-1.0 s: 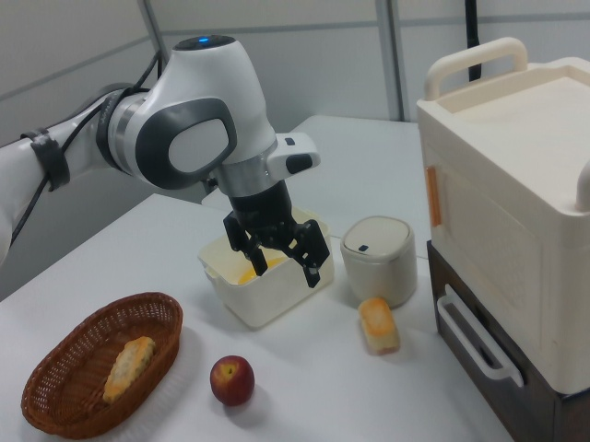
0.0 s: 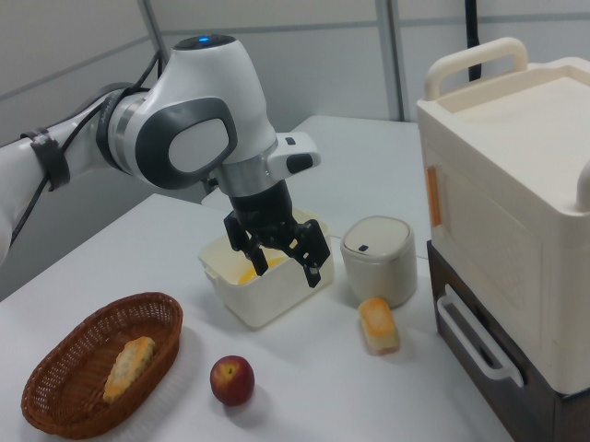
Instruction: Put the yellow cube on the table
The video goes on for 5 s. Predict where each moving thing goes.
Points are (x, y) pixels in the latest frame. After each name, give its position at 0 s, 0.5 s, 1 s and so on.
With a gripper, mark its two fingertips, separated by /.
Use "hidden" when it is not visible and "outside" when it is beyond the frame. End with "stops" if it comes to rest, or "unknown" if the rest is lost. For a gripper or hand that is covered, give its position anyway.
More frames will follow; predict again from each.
gripper: (315, 285)/(267, 275) (315, 285)/(267, 275) (315, 285)/(267, 274) (315, 284)/(266, 274) (323, 297)/(275, 285) (360, 370)/(305, 348) outside outside outside outside (402, 439)/(366, 423)

